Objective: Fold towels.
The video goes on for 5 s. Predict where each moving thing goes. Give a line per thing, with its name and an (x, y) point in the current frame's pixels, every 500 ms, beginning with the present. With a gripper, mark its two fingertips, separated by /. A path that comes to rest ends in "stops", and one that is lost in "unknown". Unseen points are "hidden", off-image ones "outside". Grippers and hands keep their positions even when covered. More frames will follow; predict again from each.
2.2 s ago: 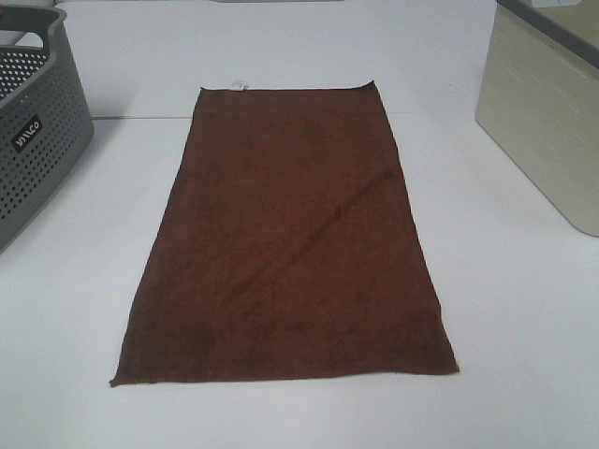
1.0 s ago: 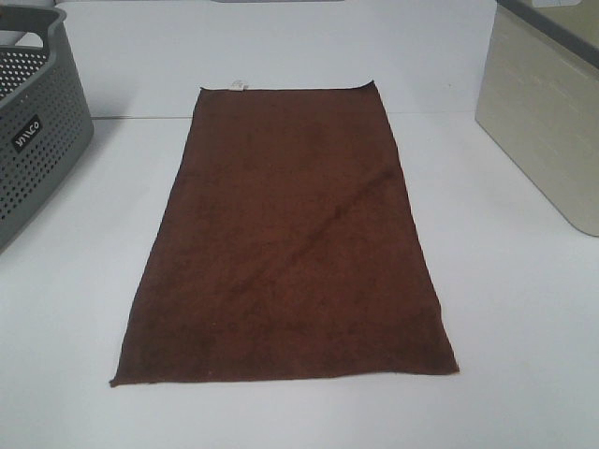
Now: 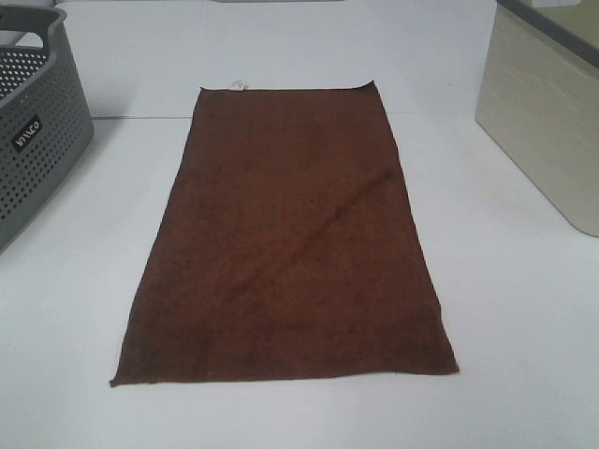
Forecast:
left gripper: outside outside outside outside outside outside (68, 300)/(25, 329) (124, 323)/(84, 351) (155, 323)/(125, 344) (168, 322)/(152, 333) (154, 337)/(150, 343)
right gripper: outside outside outside outside outside outside (498, 292)/(568, 321) (435, 299)/(498, 327) (405, 311)/(452, 334) (404, 321)/(426, 331) (425, 330)/(429, 336)

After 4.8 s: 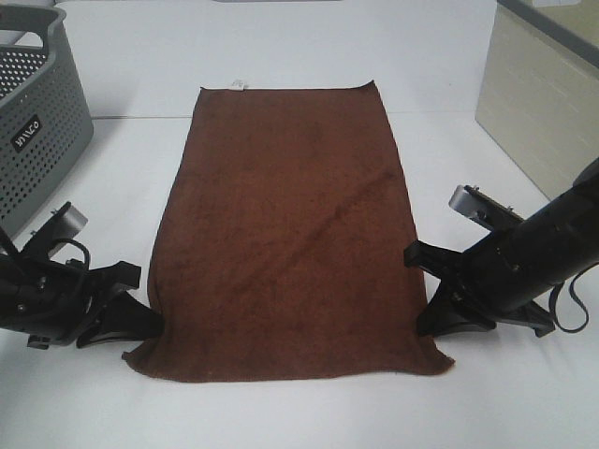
brown towel: (287, 246) (290, 272) (295, 304) (291, 281) (288, 212) (293, 184) (298, 161) (295, 165) (296, 173) stops
left gripper: (163, 324)/(159, 329) (141, 359)/(137, 366) (116, 428)/(113, 436) (132, 364)/(128, 372) (142, 184)/(139, 190) (170, 128)/(168, 133) (186, 93)/(183, 97) (192, 96)/(190, 101) (210, 91)/(171, 108) (227, 94)/(184, 109) (204, 127)/(160, 153)
right gripper: (418, 325)/(422, 329) (435, 343)/(439, 349) (463, 416)/(467, 424) (438, 315)/(442, 322) (409, 184)/(413, 190) (403, 113)/(407, 117) (398, 84)/(402, 88) (392, 102)/(396, 105) (371, 109)/(414, 117) (371, 114)/(425, 126) (376, 123)/(433, 139)

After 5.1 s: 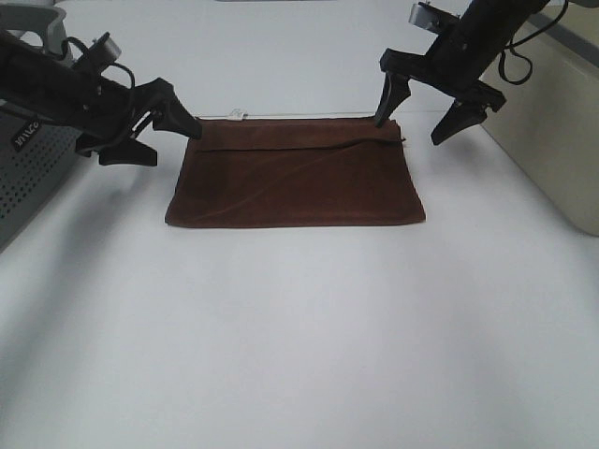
brown towel: (296, 174) (296, 174) (296, 174) (295, 175) (295, 183) (294, 210) (293, 237) (292, 240) (288, 215) stops
left gripper: (200, 132)/(156, 159) (194, 158)/(148, 184) (200, 177)/(159, 198) (207, 189)/(180, 199) (192, 212)/(187, 215) (177, 243)/(172, 246) (162, 273)/(157, 277) (156, 258)/(151, 262) (163, 197)/(158, 200) (171, 194)/(146, 206) (180, 193)/(139, 212)
right gripper: (377, 124)/(434, 141) (386, 172)/(440, 190) (383, 181)/(432, 195) (387, 194)/(417, 202) (400, 205)/(405, 205) (415, 228)/(420, 229) (430, 252)/(435, 253) (433, 240)/(439, 242) (416, 190)/(422, 191) (401, 184)/(426, 192) (389, 176)/(441, 192)

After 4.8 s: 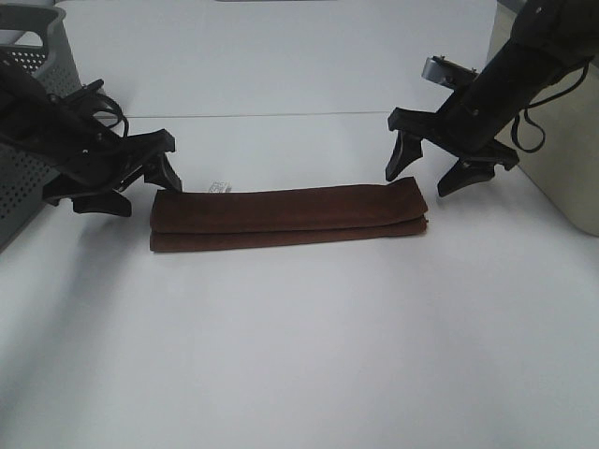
brown towel: (288, 216) (288, 216) (288, 216) (267, 213) (246, 209) (251, 207) (275, 212) (281, 214) stops
left gripper: (180, 188)/(130, 210) (180, 201)/(152, 214) (180, 214)/(174, 218) (159, 194)/(154, 198) (148, 163)/(143, 166) (193, 139)/(188, 143) (288, 140)/(270, 152) (337, 105)/(303, 127) (257, 79)/(219, 98) (211, 84)/(173, 101) (185, 75)/(144, 90)
right gripper: (388, 178)/(441, 194) (389, 174)/(442, 189) (389, 170)/(444, 185) (389, 173)/(444, 188) (389, 178)/(443, 194) (388, 182)/(443, 199) (388, 182)/(443, 199) (379, 179)/(432, 199) (303, 129)/(344, 168) (248, 147)/(290, 189) (277, 150)/(327, 183)

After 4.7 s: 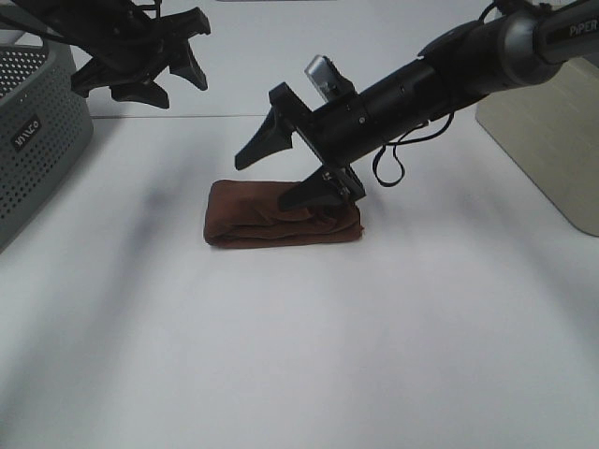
left gripper: (205, 87)/(168, 105) (175, 70)/(132, 83) (144, 52)/(96, 62) (120, 38)/(67, 45) outside outside outside outside outside outside outside
right gripper: (237, 165)/(280, 204) (297, 143)/(350, 172) (356, 122)/(421, 140) (404, 105)/(477, 115) outside outside outside outside outside outside outside

